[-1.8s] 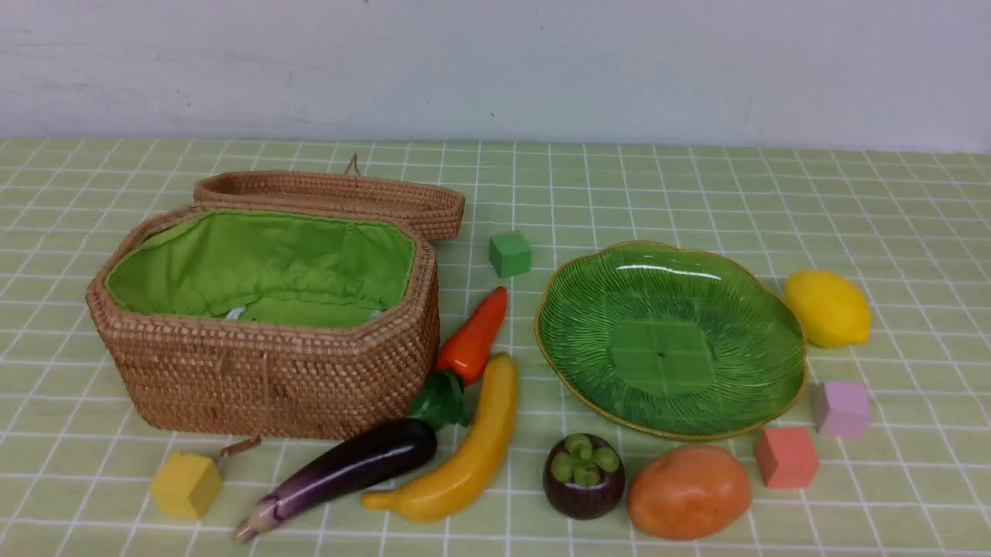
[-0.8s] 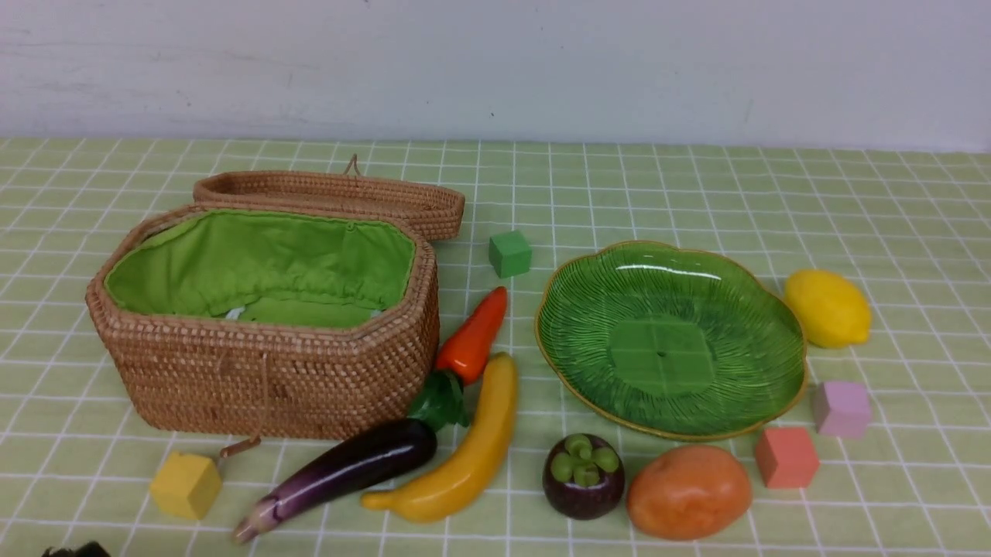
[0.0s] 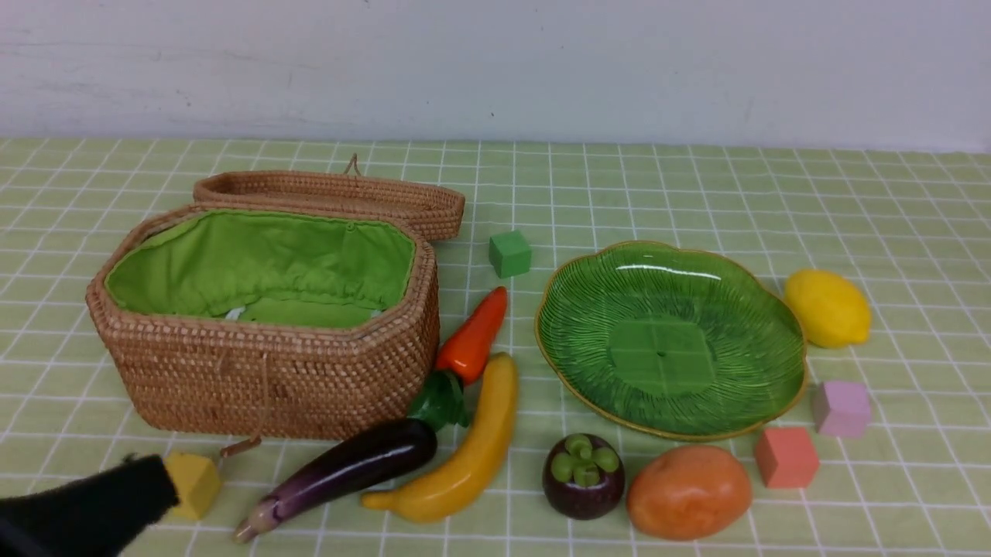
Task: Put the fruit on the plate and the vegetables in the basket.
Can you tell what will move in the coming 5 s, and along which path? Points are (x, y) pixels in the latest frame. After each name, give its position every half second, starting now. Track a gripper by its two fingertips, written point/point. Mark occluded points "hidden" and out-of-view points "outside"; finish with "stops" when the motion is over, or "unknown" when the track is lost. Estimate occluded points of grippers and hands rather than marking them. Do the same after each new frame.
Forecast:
purple eggplant: (344, 470) (344, 470) (344, 470) (344, 470) (343, 468) (332, 444) (288, 369) (245, 294) (273, 204) (297, 288) hidden
robot's left gripper: (148, 479)/(148, 479) (305, 526)/(305, 526) (309, 500)/(317, 507) (286, 461)/(332, 511) (292, 468)/(331, 512) (300, 469)/(327, 502) (257, 462)/(287, 495) (190, 327)/(240, 345) (233, 223)/(268, 245) (203, 199)/(274, 239) (282, 280)/(282, 280)

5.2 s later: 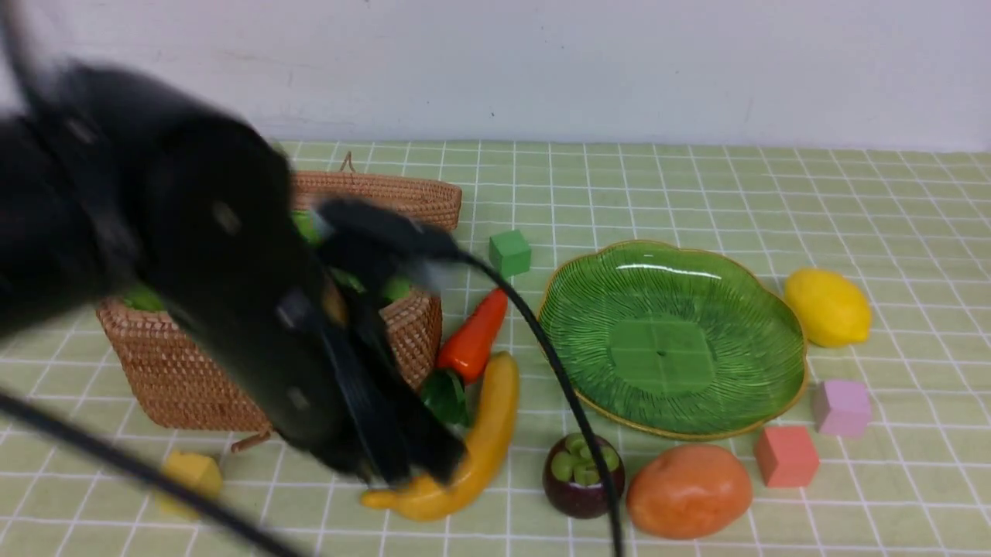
yellow banana: (469, 455) (469, 455) (470, 462) (468, 432) (553, 307) (645, 261) (723, 347) (718, 356) (716, 356) (726, 357) (718, 351)
robot's left gripper: (368, 436)/(368, 436) (439, 460)/(494, 495) (442, 476)/(482, 503) (437, 451)/(473, 473) (517, 346)/(559, 367) (640, 262)/(676, 279) (632, 287)/(705, 318) (498, 207)/(498, 207) (466, 333)/(518, 352) (466, 342)/(518, 366) (470, 342)/(511, 363)

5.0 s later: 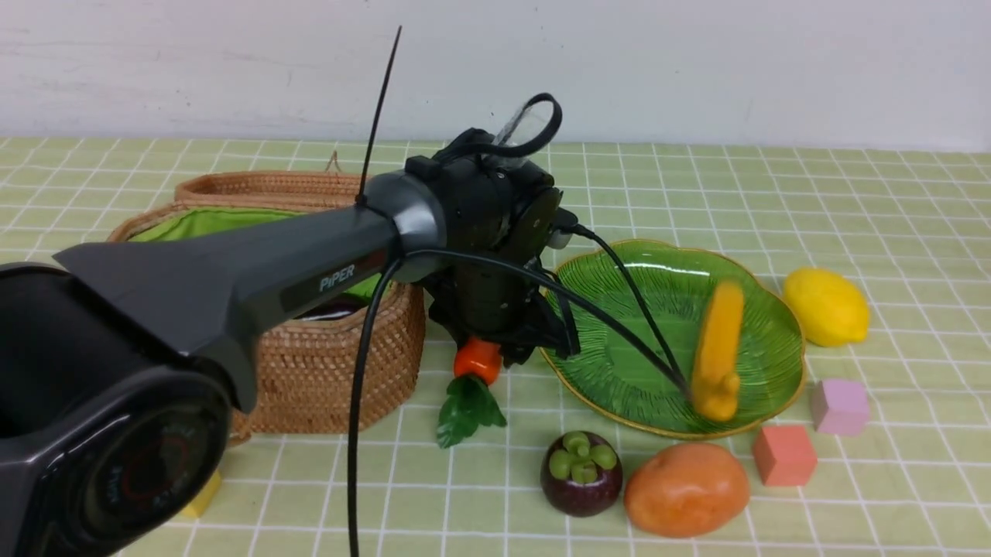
orange carrot with green leaves: (477, 364) (482, 365) (482, 367) (484, 367) (485, 367) (484, 367) (483, 366) (485, 356) (492, 308) (482, 111) (133, 201)
robot's left gripper: (470, 342)/(511, 363) (477, 342)/(507, 357) (487, 333)/(523, 351) (506, 340)/(548, 368) (489, 321)/(536, 355) (478, 328)/(524, 361) (472, 341)/(516, 375) (478, 344)/(513, 370) (487, 284)/(526, 308) (465, 74)/(519, 105) (144, 185)/(176, 223)

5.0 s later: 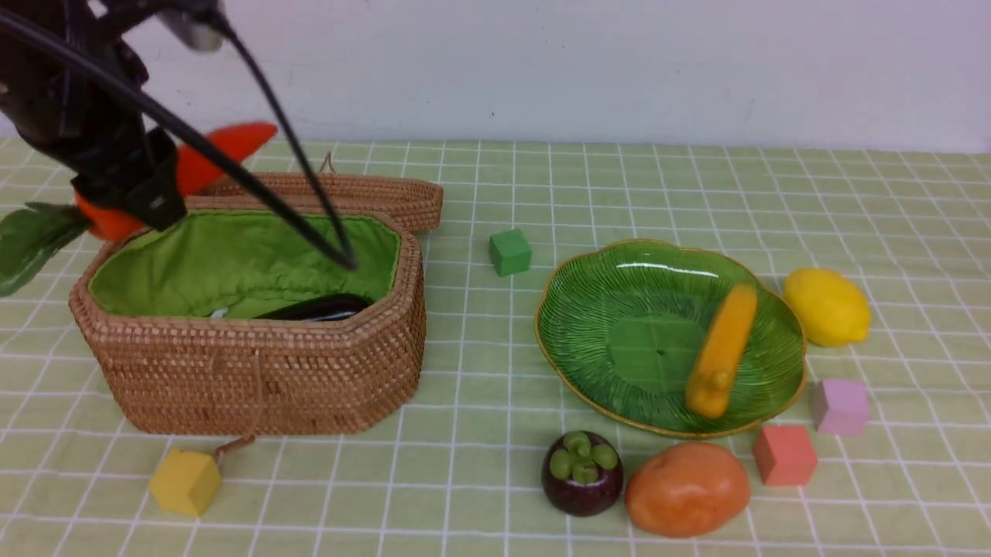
orange carrot with green leaves: (133, 201) (212, 242) (258, 285) (263, 294) stops
robot's left gripper: (144, 185)/(176, 223) (253, 241)/(262, 280) (214, 173)/(250, 236) (114, 123)/(114, 123) (125, 430)/(125, 430) (121, 418)/(121, 418) (197, 500)/(197, 500) (185, 484)/(185, 484) (177, 473)/(177, 474) outside outside
robot's right gripper: outside outside outside outside outside outside outside (907, 502)/(910, 502) (649, 454)/(664, 445) (547, 501)/(615, 450) (542, 492)/(600, 448)

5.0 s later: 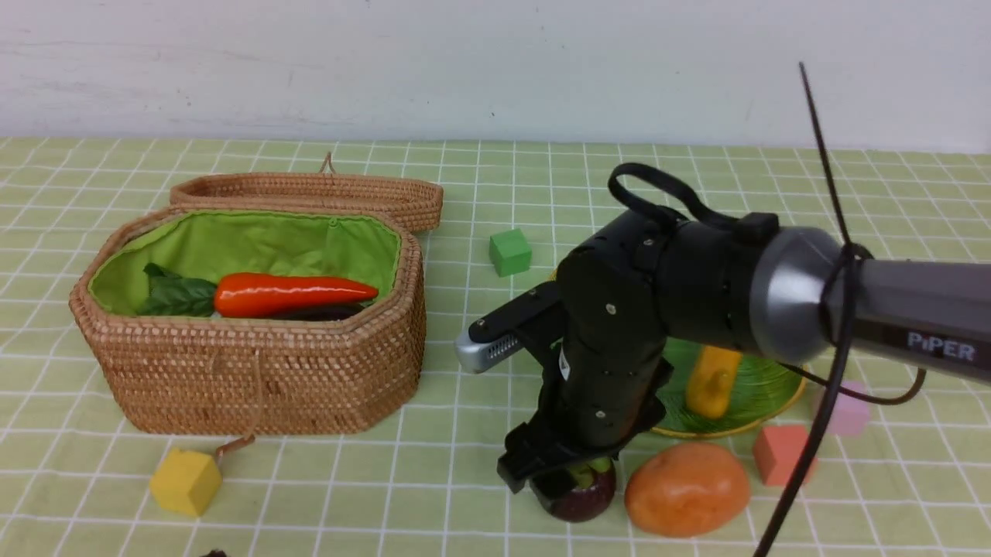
dark purple mangosteen: (574, 480) (570, 460) (565, 440) (631, 322) (654, 265) (651, 292) (653, 324) (655, 336) (657, 342) stops
robot's left gripper: outside outside outside outside outside outside outside outside (221, 551)/outside stops
robot's right gripper: (542, 492)/(600, 448) (542, 496)/(597, 454) (532, 468)/(589, 428) (647, 269)/(713, 246) (624, 261)/(686, 243) (619, 298)/(677, 281) (685, 207)/(756, 184) (920, 228)/(923, 227) (828, 308)/(899, 305) (808, 296)/(867, 294) (813, 297)/(868, 293)

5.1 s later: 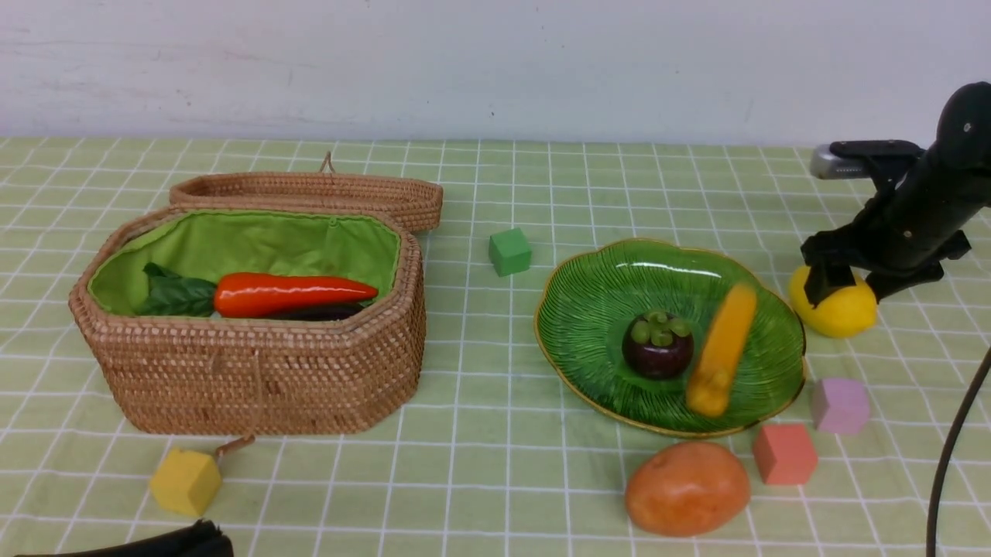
yellow lemon: (835, 300) (856, 269) (829, 300) (844, 302) (853, 306) (845, 296) (790, 226) (696, 246) (643, 262) (666, 239) (675, 275)
robot's right gripper: (814, 299)/(869, 295) (840, 262)/(894, 257) (808, 215)/(812, 215) (797, 271)/(872, 283) (817, 296)/(884, 310) (834, 284)/(901, 290) (805, 198)/(872, 204) (613, 256)/(664, 243) (612, 268)/(662, 253) (645, 213)/(700, 197) (668, 235)/(739, 220)

